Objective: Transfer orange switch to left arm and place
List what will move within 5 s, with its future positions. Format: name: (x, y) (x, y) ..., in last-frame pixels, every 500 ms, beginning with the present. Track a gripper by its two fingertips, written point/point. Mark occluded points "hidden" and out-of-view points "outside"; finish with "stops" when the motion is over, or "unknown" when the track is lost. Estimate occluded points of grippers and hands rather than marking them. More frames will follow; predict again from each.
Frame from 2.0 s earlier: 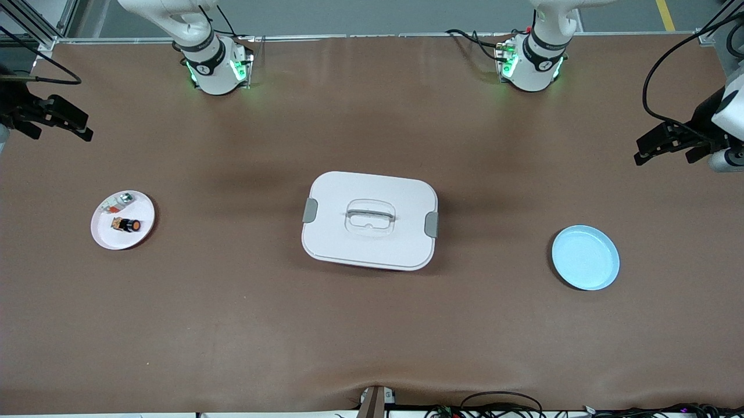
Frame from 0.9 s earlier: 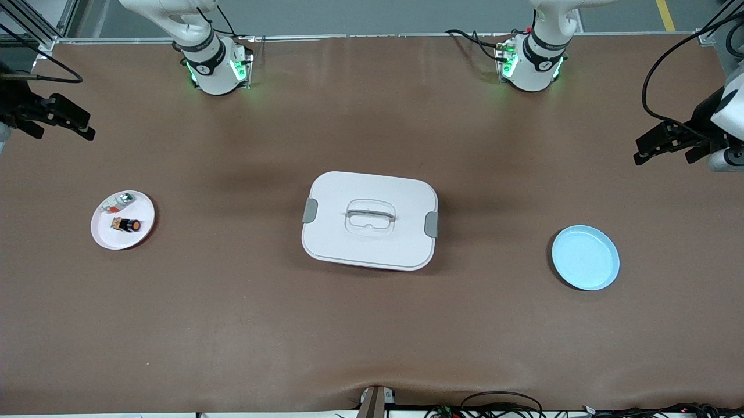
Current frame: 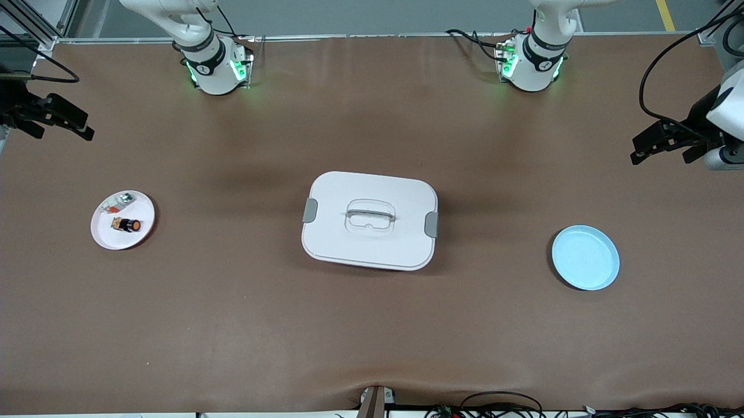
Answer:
robot's right gripper: (44, 134)/(90, 136) (44, 134)/(90, 136) (44, 134)/(90, 136) (44, 134)/(90, 136) (44, 134)/(90, 136) (44, 134)/(90, 136) (40, 134)/(86, 137) (29, 133)/(77, 136) (34, 146)/(80, 150) (31, 158)/(77, 159) (27, 171)/(69, 174)

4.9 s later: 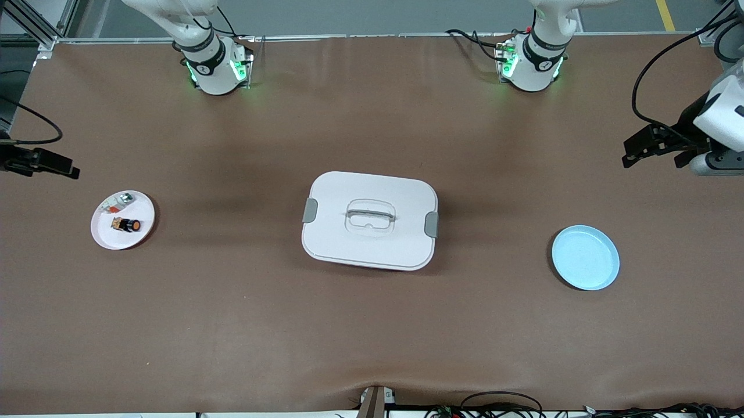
robot's right gripper: (33, 172)/(75, 174) (7, 178)/(49, 180) (26, 197)/(63, 200) (56, 215)/(87, 219) (79, 220)/(108, 225) (95, 222)/(123, 227) (104, 220)/(131, 223) (107, 220)/(134, 223) (109, 221)/(136, 224) stops

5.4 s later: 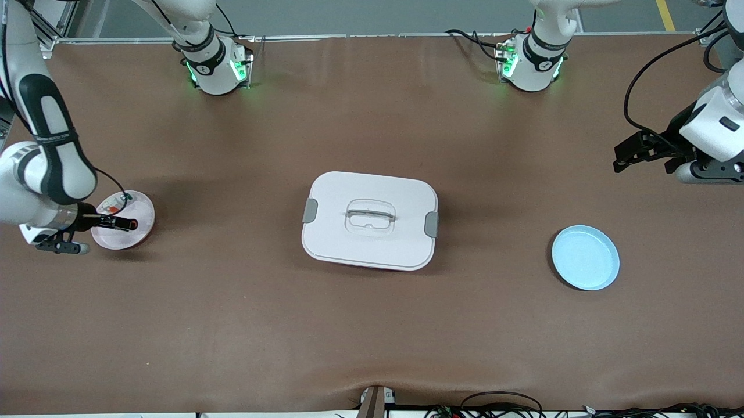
orange and black switch: (126, 224) (133, 215) (151, 203) (194, 194) (240, 183) (287, 188) (322, 200) (341, 211) (352, 214) (363, 216) (367, 218)
robot's left gripper: (617, 168)/(664, 169) (600, 164)/(645, 168) (558, 144)/(592, 157) (495, 132)/(521, 154) (438, 152)/(463, 171) (387, 166)/(415, 180) (357, 176)/(385, 190) (347, 183)/(375, 195) (346, 198)/(375, 210) (347, 202)/(376, 216) (351, 209)/(365, 217)
robot's right gripper: (110, 224)/(130, 226) (113, 213)/(132, 219) (140, 197)/(156, 208) (184, 186)/(199, 205) (233, 170)/(247, 193) (281, 172)/(291, 199) (319, 187)/(325, 218) (340, 198)/(343, 230) (350, 198)/(351, 231) (362, 199)/(363, 232) (366, 200)/(366, 232)

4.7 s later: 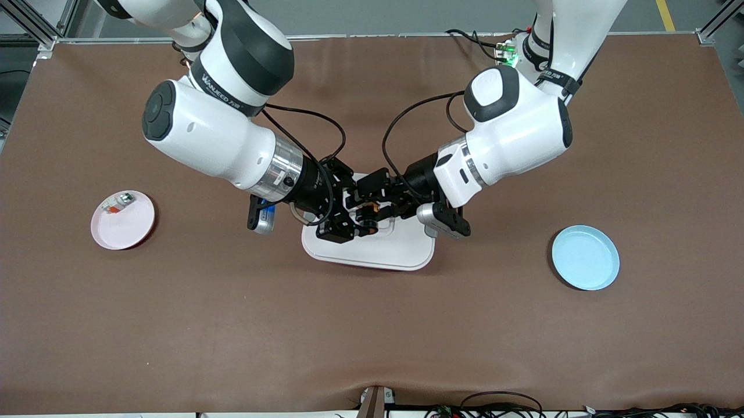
orange and black switch: (367, 217) (367, 218) (367, 218) (367, 218) (371, 220) (390, 216) (446, 204) (501, 192) (562, 185) (628, 184) (662, 178)
robot's left gripper: (347, 204)/(373, 216) (353, 211)/(366, 218) (353, 212)/(364, 218) (353, 212)/(364, 218) (355, 214)/(366, 219) (371, 208)/(382, 214) (426, 192)/(439, 199) (486, 182)/(502, 188) (547, 180)/(563, 183) (615, 181)/(631, 180) (651, 184)/(661, 176)
robot's right gripper: (366, 199)/(367, 232) (366, 200)/(366, 233) (366, 200)/(367, 233) (365, 199)/(366, 235) (350, 201)/(350, 246) (284, 202)/(296, 242) (201, 196)/(229, 222) (132, 192)/(170, 204) (91, 188)/(132, 194) (82, 189)/(123, 194) (79, 189)/(120, 194)

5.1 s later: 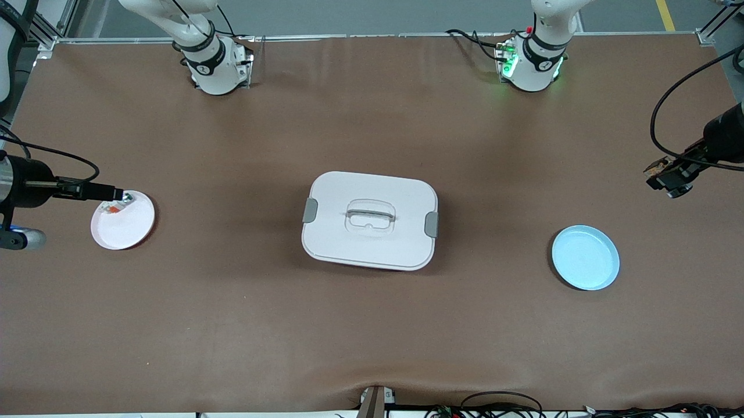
orange and black switch: (666, 178) (671, 199) (654, 222) (636, 239) (617, 247) (601, 254) (593, 257) stops
robot's left gripper: (651, 185)/(661, 176) (654, 205)/(659, 192) (649, 228)/(651, 216) (623, 247)/(624, 235) (605, 254)/(606, 243) (595, 259)/(595, 248) (585, 262)/(585, 252) (587, 263)/(588, 252) (586, 262)/(587, 252) (586, 272)/(587, 244) (587, 277)/(587, 247)
robot's right gripper: (79, 189)/(120, 194) (80, 189)/(121, 194) (89, 195)/(130, 199) (85, 199)/(125, 201) (88, 199)/(128, 201) (88, 200)/(129, 202) (87, 205)/(127, 207) (80, 201)/(121, 206) (67, 191)/(110, 195) (56, 182)/(100, 187) (38, 169)/(84, 175)

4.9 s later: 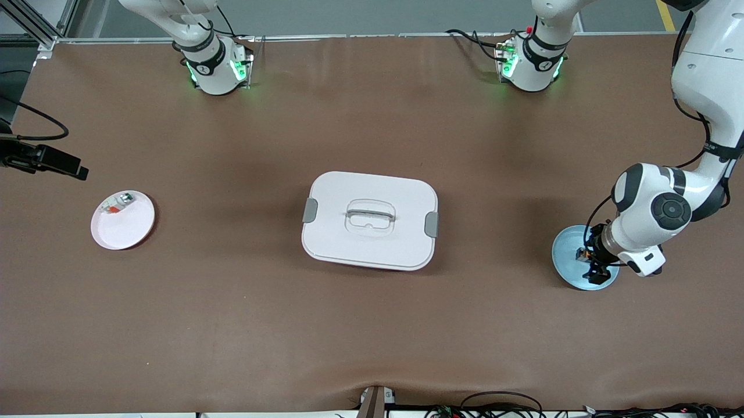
robot's left gripper: (587, 276)/(587, 247) (593, 278)/(594, 248) (586, 274)/(599, 248) (567, 262)/(596, 254) (568, 260)/(602, 258) (598, 244)/(637, 242) (623, 217)/(666, 215) (633, 201)/(679, 199) (624, 203)/(669, 201) (624, 201)/(669, 199) (611, 197)/(656, 197)
robot's right gripper: (38, 169)/(85, 175) (42, 158)/(87, 164) (34, 142)/(79, 150) (36, 141)/(81, 148) (35, 141)/(81, 147) (35, 138)/(81, 143) (33, 140)/(80, 143) (30, 143)/(78, 145) stops

